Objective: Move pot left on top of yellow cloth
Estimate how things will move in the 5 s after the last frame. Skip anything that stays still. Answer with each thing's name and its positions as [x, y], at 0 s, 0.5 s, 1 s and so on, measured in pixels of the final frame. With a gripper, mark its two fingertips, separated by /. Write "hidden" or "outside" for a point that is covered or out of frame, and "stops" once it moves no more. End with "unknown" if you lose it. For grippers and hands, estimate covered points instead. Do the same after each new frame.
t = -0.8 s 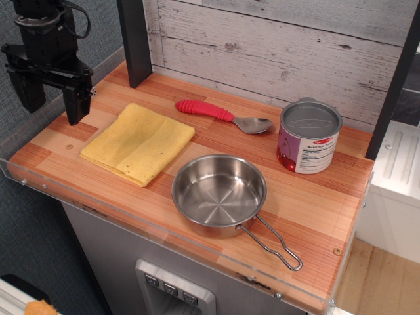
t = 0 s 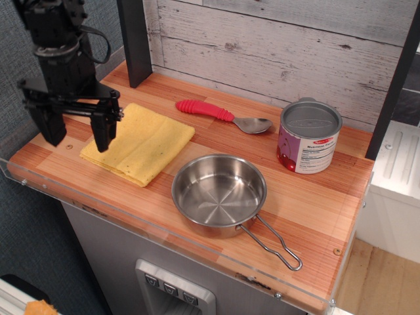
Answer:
steel pot with wire handle: [220, 196] [220, 196] [220, 196] [216, 201] [212, 205] [178, 169] [144, 133] [128, 123] [128, 129] stops
black robot gripper: [56, 146]/[103, 152] [100, 171]/[153, 177] [138, 204]/[188, 211] [151, 208]/[181, 213] [164, 213]/[174, 215] [132, 178]/[142, 180] [101, 144]/[110, 144] [87, 133]/[98, 132] [84, 140]/[101, 139] [74, 131]/[108, 133] [106, 85]/[148, 98]

